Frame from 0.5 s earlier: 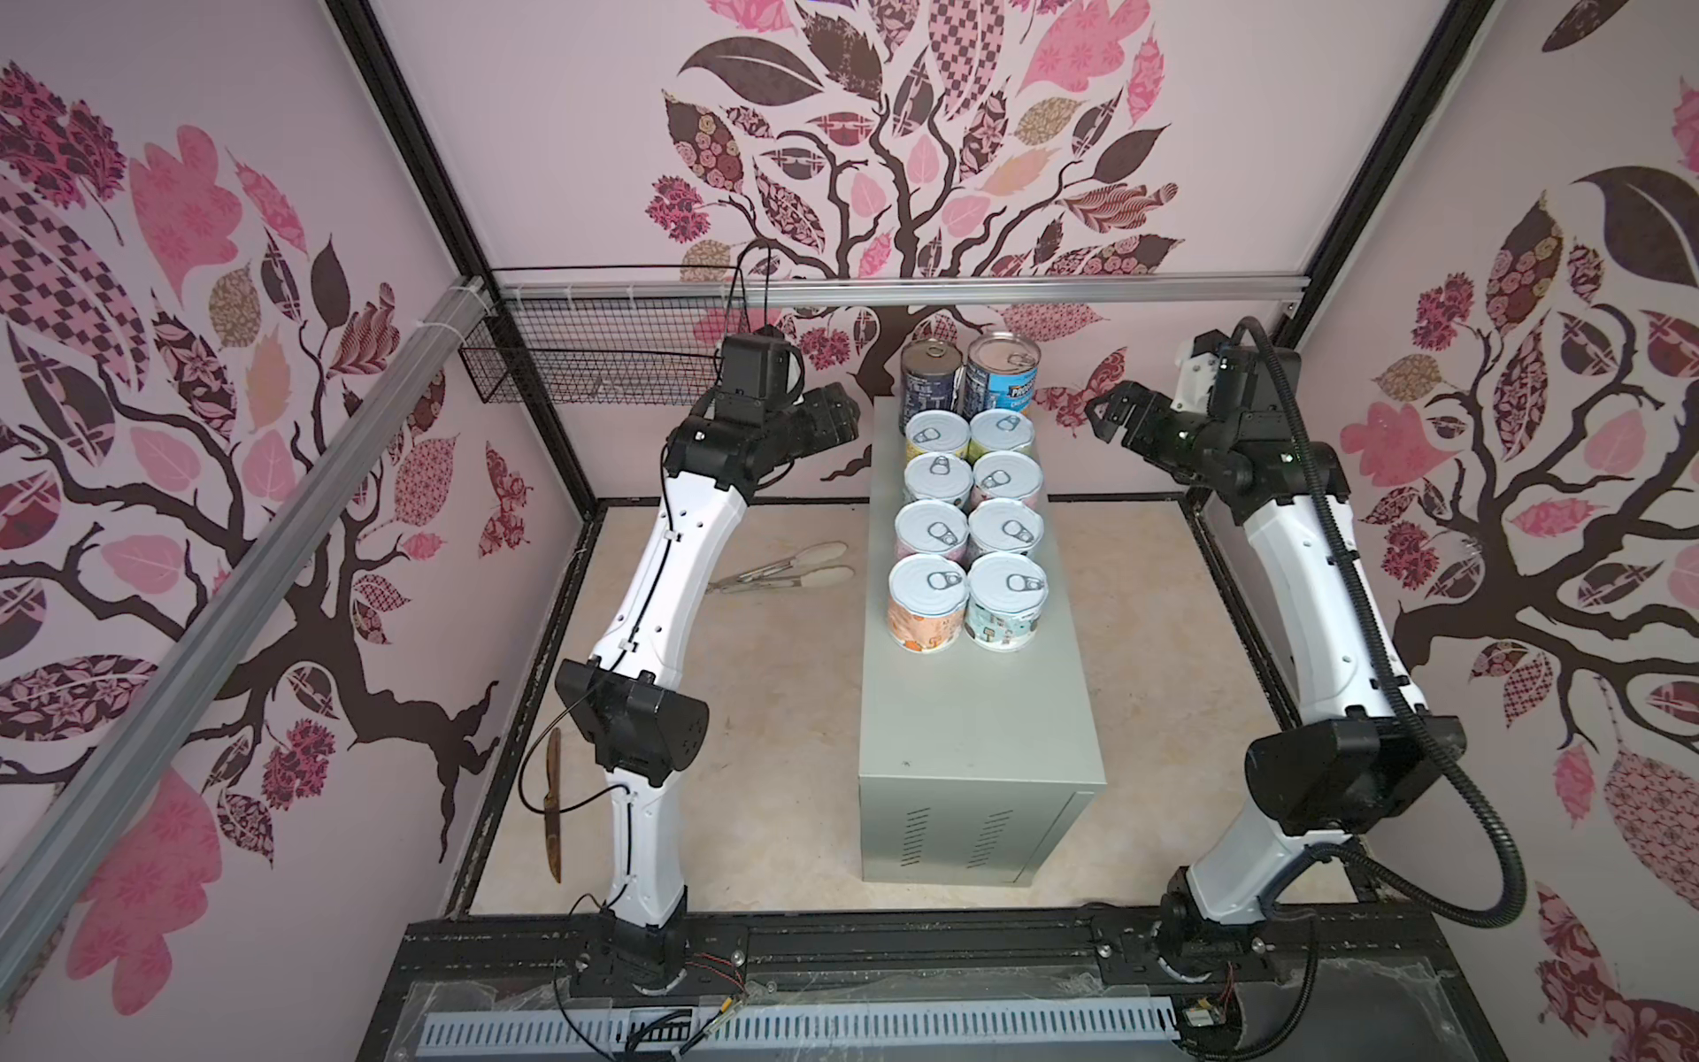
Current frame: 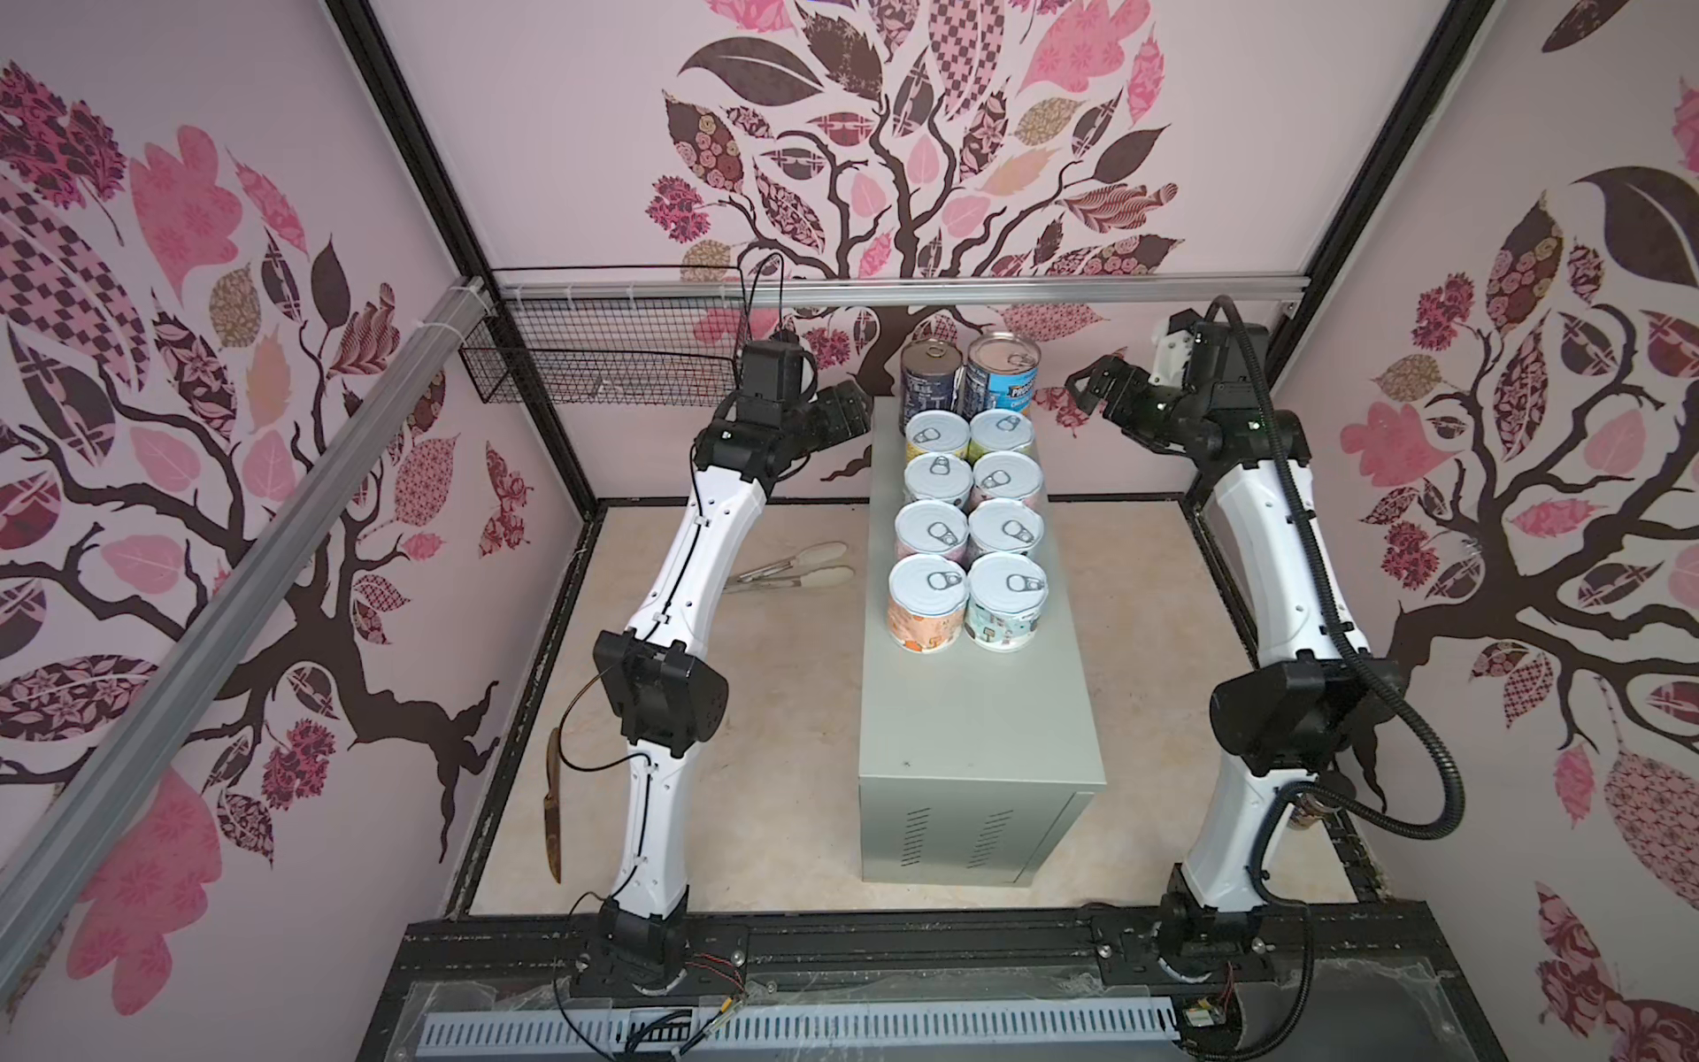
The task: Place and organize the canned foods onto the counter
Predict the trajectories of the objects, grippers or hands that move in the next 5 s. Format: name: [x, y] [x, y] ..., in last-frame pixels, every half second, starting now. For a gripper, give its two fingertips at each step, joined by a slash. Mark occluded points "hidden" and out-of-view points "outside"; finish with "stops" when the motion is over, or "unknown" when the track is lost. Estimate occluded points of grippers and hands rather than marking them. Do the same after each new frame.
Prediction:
left gripper: [855, 385]/[871, 419] [866, 386]/[881, 417] [877, 387]/[891, 415] [859, 379]/[873, 409] [799, 416]/[816, 450] [739, 543]/[761, 571] [682, 615]/[718, 632] [651, 614]/[716, 621] [630, 637]/[714, 632] stops
right gripper: [1086, 369]/[1067, 396] [1072, 374]/[1054, 399] [1057, 379]/[1041, 402] [1079, 395]/[1063, 418] [1128, 472]/[1112, 500] [1131, 596]/[1112, 633] [1127, 654]/[1104, 700] [1117, 641]/[1097, 685] [1111, 635]/[1092, 678] [1111, 647]/[1091, 688] [1114, 660]/[1088, 686]

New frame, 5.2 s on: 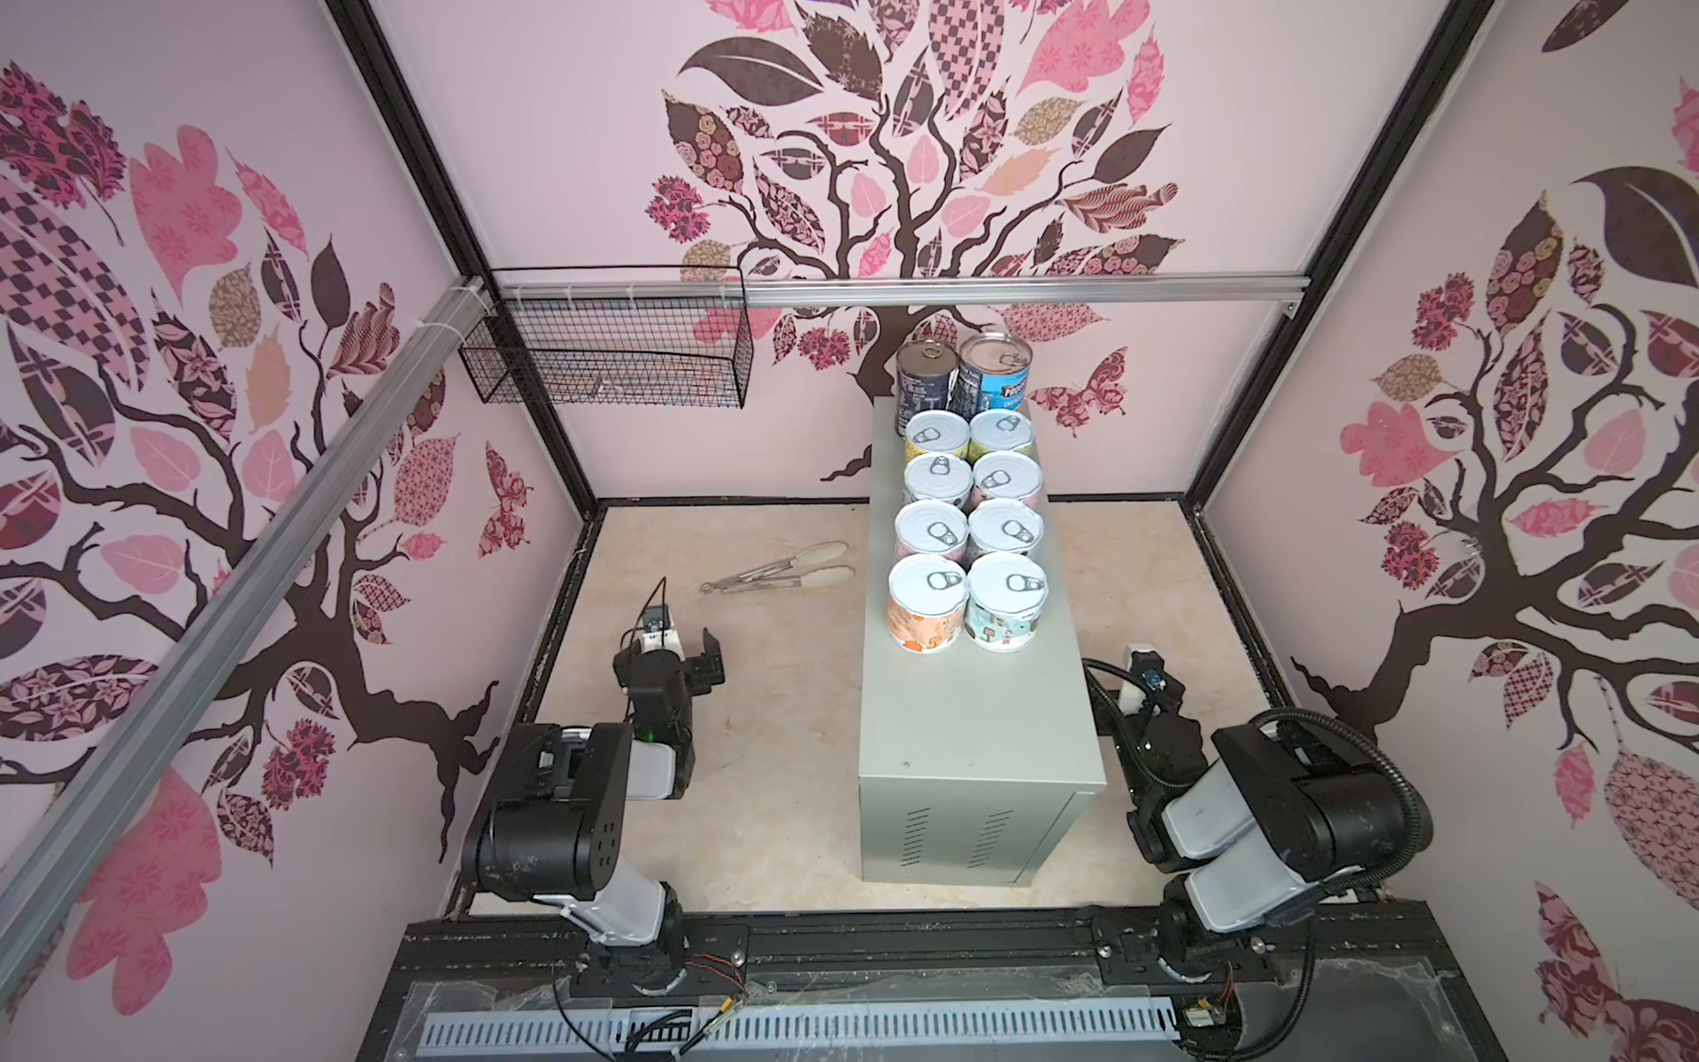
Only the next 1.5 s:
right gripper: [1115, 664]/[1086, 680] [1115, 650]/[1083, 665] [1115, 635]/[1081, 650] [1115, 621]/[1078, 635]

